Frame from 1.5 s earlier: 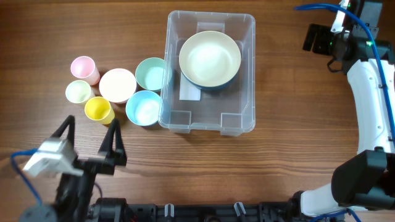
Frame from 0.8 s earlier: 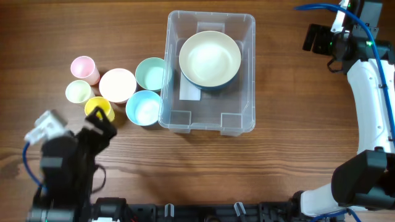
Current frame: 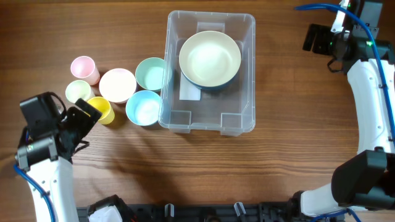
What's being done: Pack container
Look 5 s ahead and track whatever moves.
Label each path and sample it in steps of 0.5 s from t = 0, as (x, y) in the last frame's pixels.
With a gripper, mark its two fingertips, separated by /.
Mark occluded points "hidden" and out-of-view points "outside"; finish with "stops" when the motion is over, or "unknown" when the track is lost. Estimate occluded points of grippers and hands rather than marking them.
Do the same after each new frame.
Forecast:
yellow cup: (100, 110) (100, 110) (100, 110) (101, 112) (104, 115) (133, 82) (198, 82) (233, 99) (234, 110) (235, 113) (238, 109)
robot's left gripper: (75, 135)/(95, 109) (81, 128)/(96, 109) (87, 125)/(98, 112) (92, 121)/(94, 118) (97, 125)/(97, 125) (104, 91)/(104, 91) (197, 70)/(197, 70) (223, 96)/(223, 96) (224, 102)/(224, 102) (226, 104)/(226, 104) (225, 102)/(228, 105)

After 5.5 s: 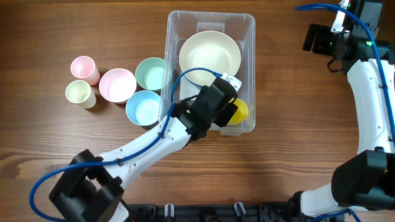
pale green cup: (81, 94) (81, 94) (81, 94) (81, 94) (82, 94) (83, 94) (84, 92) (89, 98) (92, 60) (215, 71) (235, 102)
robot's left gripper: (214, 92)/(231, 105) (137, 63)/(175, 63) (39, 112)/(59, 84) (63, 120)/(72, 101) (72, 107)/(81, 91) (72, 104)/(81, 91) (76, 101)/(79, 95) (80, 108)/(80, 108) (85, 67)/(85, 67) (202, 67)/(202, 67) (221, 93)/(221, 93)

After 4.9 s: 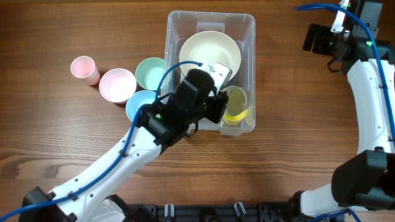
pale green cup: (235, 101) (232, 106) (233, 110) stops
pink cup: (85, 70) (85, 70) (85, 70) (85, 70) (85, 70) (86, 70) (87, 70) (91, 71) (128, 35) (193, 74) (236, 110)
robot's left gripper: (224, 93)/(224, 93) (220, 97)/(220, 97) (213, 93)/(225, 100) (137, 61)/(149, 59) (41, 74)/(53, 59) (64, 84)/(73, 71) (79, 83)/(88, 72) (85, 79)/(85, 78) (100, 29)/(100, 29) (211, 85)/(212, 85) (226, 105)/(226, 105)

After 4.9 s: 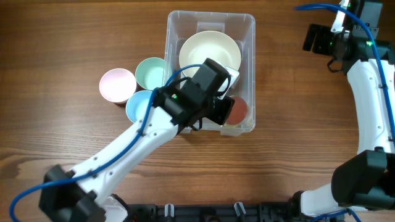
light blue bowl: (144, 108) (144, 108) (144, 108) (144, 108) (144, 108) (144, 108) (145, 108) (145, 110) (130, 108) (152, 87) (172, 100)
robot's left gripper: (227, 105)/(227, 105) (224, 100)/(224, 100) (217, 95)/(228, 101) (145, 86)/(163, 86) (111, 107)/(130, 96) (124, 123)/(138, 114) (129, 121)/(138, 114) (134, 121)/(134, 121) (116, 118)/(116, 118) (136, 91)/(136, 91) (180, 96)/(180, 96)

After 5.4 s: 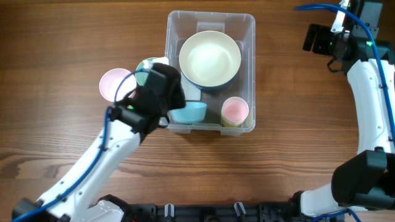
robot's left gripper: (168, 89)/(178, 87) (100, 91)/(112, 84) (106, 94)/(112, 90) (165, 93)/(165, 93) (184, 110)/(184, 110) (183, 111)/(183, 111) (129, 68)/(133, 66) (89, 87)/(106, 71) (103, 101)/(116, 86) (103, 99)/(112, 88) (105, 98)/(111, 92)

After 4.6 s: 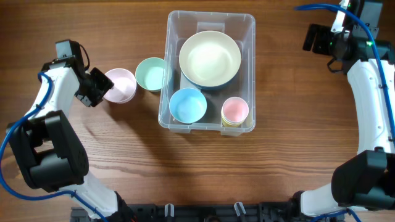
pink bowl: (119, 86) (119, 86) (119, 86) (117, 86) (148, 81) (178, 75) (192, 82) (194, 96) (190, 104) stops
robot's left gripper: (104, 98)/(112, 89) (105, 99)/(111, 92) (106, 101)/(111, 95) (105, 99)/(105, 99) (82, 78)/(82, 78) (152, 65)/(152, 65) (177, 88)/(178, 88) (169, 89)/(181, 88) (120, 78)/(132, 72) (158, 78)/(158, 78) (192, 84)/(193, 84)

